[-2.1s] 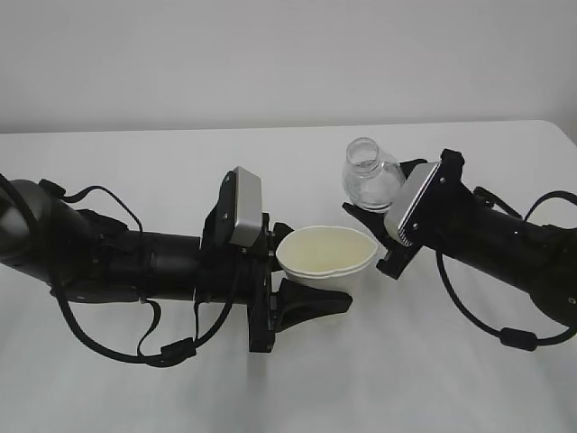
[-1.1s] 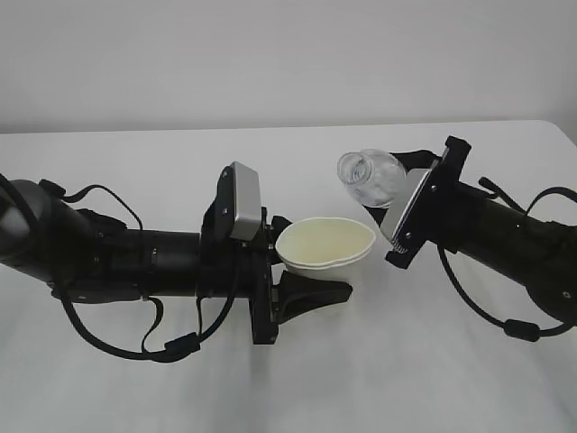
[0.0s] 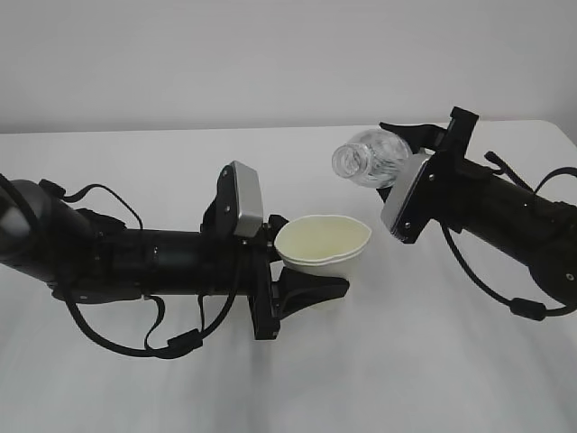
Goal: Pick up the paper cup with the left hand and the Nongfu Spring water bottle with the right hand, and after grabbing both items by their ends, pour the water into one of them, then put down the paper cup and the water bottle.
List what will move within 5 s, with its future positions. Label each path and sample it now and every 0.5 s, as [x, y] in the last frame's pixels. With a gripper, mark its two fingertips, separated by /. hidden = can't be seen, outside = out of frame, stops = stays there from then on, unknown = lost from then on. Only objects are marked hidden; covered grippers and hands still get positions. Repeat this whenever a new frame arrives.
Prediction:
robot's right gripper: [368, 167]/[385, 130] [370, 167]/[384, 130] [372, 166]/[384, 130] [373, 166]/[383, 130] [376, 164]/[385, 128] [378, 155]/[386, 119] [379, 147]/[388, 111] stops

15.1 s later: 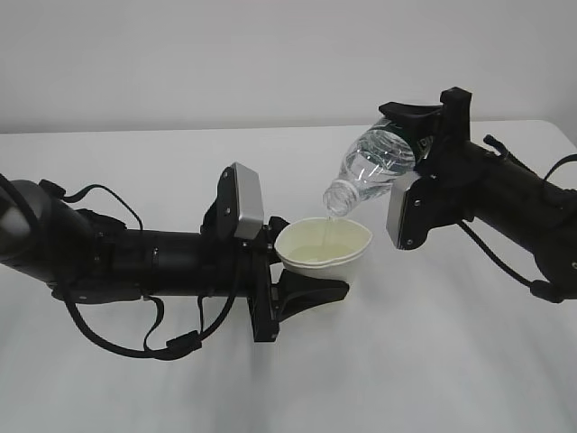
clear plastic water bottle: [382, 158] [383, 154] [385, 145] [385, 145] [385, 145] [385, 145] [378, 144] [385, 134] [394, 124] [403, 114] [416, 109]
robot's right gripper: [383, 145]/[387, 111] [383, 145]/[387, 111] [385, 134]/[390, 98] [385, 133]/[390, 98] [385, 133]/[390, 98] [385, 133]/[390, 98] [376, 135]/[383, 98] [380, 131]/[392, 94] [383, 129]/[400, 91] [392, 124]/[415, 88] [399, 125]/[427, 92]

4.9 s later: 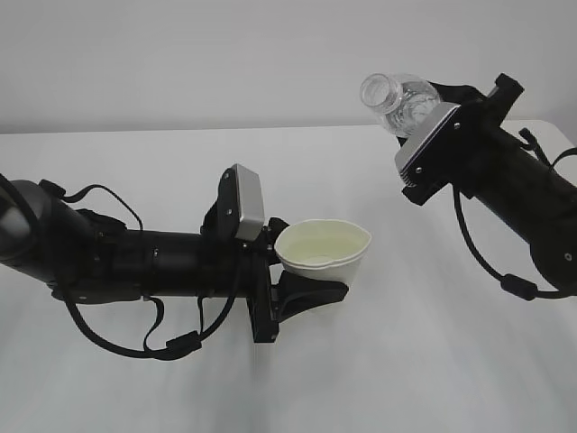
white paper cup: [322, 258] [322, 258] [322, 258] [323, 259] [323, 259] [323, 259] [323, 257] [324, 256] [320, 251] [293, 228] [266, 204]
clear plastic water bottle: [411, 109] [430, 108] [444, 114] [457, 122] [464, 135] [460, 155] [457, 166] [455, 178] [453, 188] stops
robot's left gripper: [332, 255]/[342, 287] [332, 255]/[342, 287] [332, 255]/[342, 287] [333, 256]/[343, 288] [333, 256]/[343, 288] [333, 256]/[343, 288] [333, 256]/[343, 288] [339, 261]/[349, 294] [332, 250]/[345, 280] [319, 225]/[336, 250] [287, 199]/[307, 217]
robot's right gripper: [398, 123]/[425, 89] [409, 128]/[440, 99] [419, 140]/[454, 118] [428, 146]/[465, 130] [426, 164]/[462, 152] [421, 190]/[455, 182] [418, 209]/[451, 201] [417, 215]/[449, 207] [417, 215]/[449, 207] [417, 215]/[450, 207] [418, 224]/[451, 216]

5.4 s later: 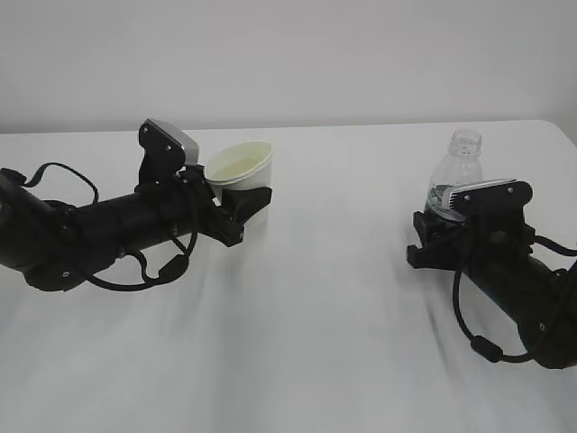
white paper cup: [242, 183] [199, 170] [156, 156] [123, 155] [91, 154] [65, 158] [62, 186] [56, 208] [55, 211] stops
robot's left gripper: [245, 180]/[266, 193] [200, 166]/[222, 177] [158, 156]/[181, 165] [110, 149]/[134, 156] [67, 144]/[93, 147] [65, 167]/[91, 171] [61, 186]/[89, 190] [54, 213]/[82, 216] [53, 213]/[83, 217] [47, 214]/[90, 219] [43, 227]/[85, 232]

